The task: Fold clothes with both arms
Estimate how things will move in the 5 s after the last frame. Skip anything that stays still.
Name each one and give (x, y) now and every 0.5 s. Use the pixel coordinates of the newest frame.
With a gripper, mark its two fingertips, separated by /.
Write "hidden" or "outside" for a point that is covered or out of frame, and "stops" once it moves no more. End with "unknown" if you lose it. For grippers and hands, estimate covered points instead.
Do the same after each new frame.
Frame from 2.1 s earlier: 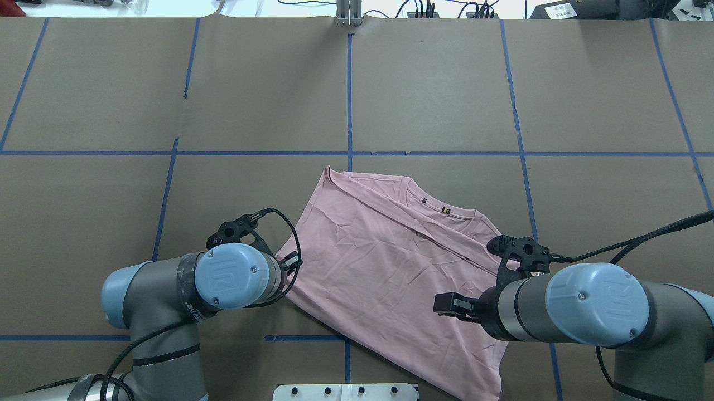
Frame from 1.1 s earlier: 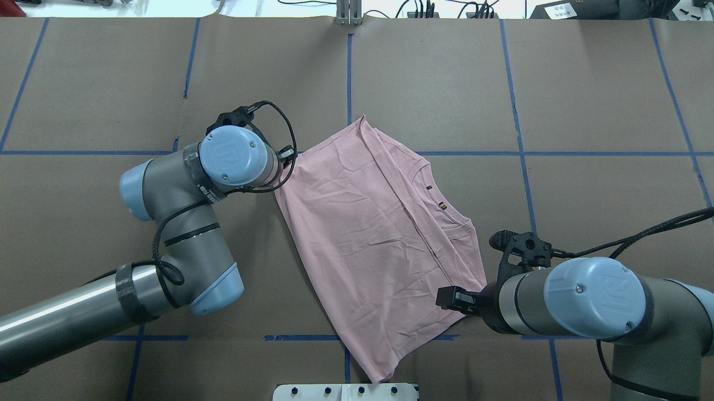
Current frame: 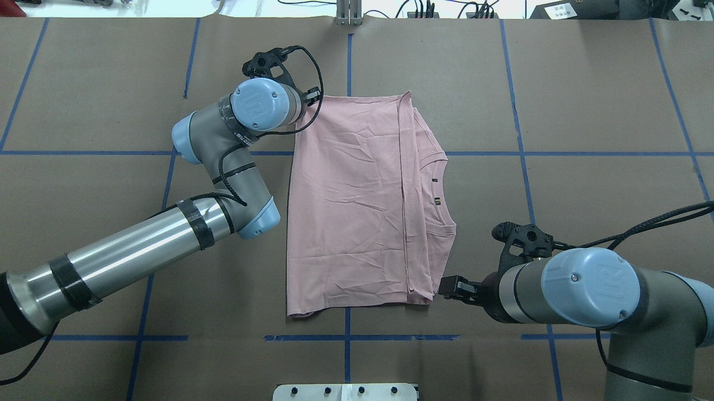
robot's left gripper: (302, 105)/(302, 105) (292, 98)/(293, 97) (272, 93)/(298, 82) (254, 116)/(291, 101) (255, 212)/(291, 187) (272, 296)/(304, 266) (277, 317)/(308, 287) (275, 310)/(300, 286) (276, 306)/(298, 285) (284, 304)/(297, 292) (290, 296)/(291, 295)
robot's right gripper: (448, 293)/(493, 307) (449, 287)/(495, 301) (440, 280)/(484, 295) (430, 269)/(472, 286) (419, 260)/(461, 277) (418, 258)/(460, 275) stops

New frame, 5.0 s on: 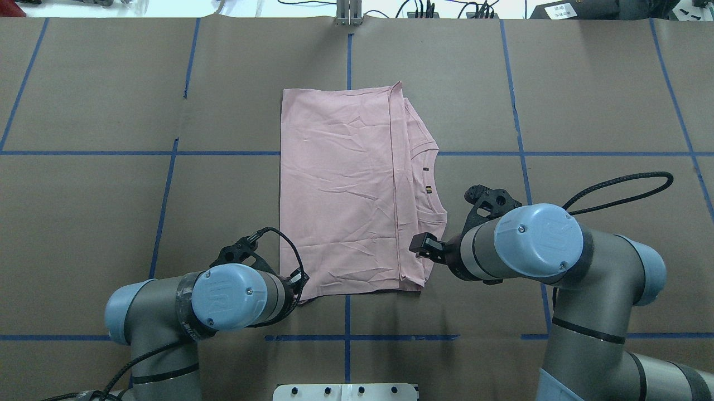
robot's left gripper: (290, 296)/(291, 295) (290, 295)/(291, 294) (291, 295)/(291, 294) (292, 295)/(292, 294) (291, 292)/(292, 292) (291, 292)/(291, 292) (291, 292)/(292, 291) (291, 293)/(292, 292) (291, 293)/(292, 293) (287, 297)/(288, 296) (282, 315)/(282, 314)
robot's right gripper: (420, 253)/(462, 271) (403, 248)/(441, 270) (400, 246)/(436, 269) (402, 250)/(438, 273) (401, 252)/(436, 275) (400, 256)/(436, 279) (403, 262)/(430, 279) (414, 270)/(416, 272) (411, 269)/(413, 270) (411, 271)/(413, 272) (404, 301)/(406, 302)

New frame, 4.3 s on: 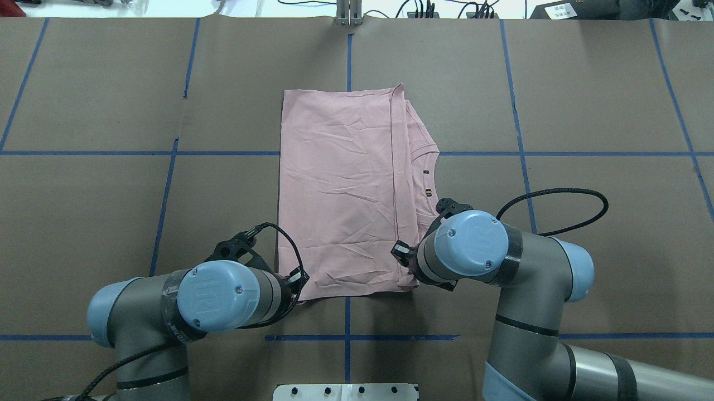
pink T-shirt: (354, 195) (353, 204) (352, 214) (351, 223) (349, 208) (347, 192) (345, 175) (338, 166) stops
robot's left gripper: (290, 295)/(290, 294) (284, 304)/(284, 303) (273, 332)/(274, 331) (278, 298)/(279, 297) (276, 212)/(277, 211) (282, 190)/(283, 190) (266, 126)/(267, 126) (251, 112)/(271, 101) (246, 117)/(280, 98) (224, 121)/(261, 104) (115, 116)/(159, 111)
robot's right gripper: (412, 270)/(414, 271) (407, 285)/(409, 286) (402, 324)/(403, 325) (406, 282)/(408, 283) (404, 216)/(406, 217) (394, 183)/(396, 184) (405, 136)/(406, 138) (393, 93)/(413, 110) (393, 84)/(423, 109) (449, 68)/(483, 88) (595, 80)/(632, 90)

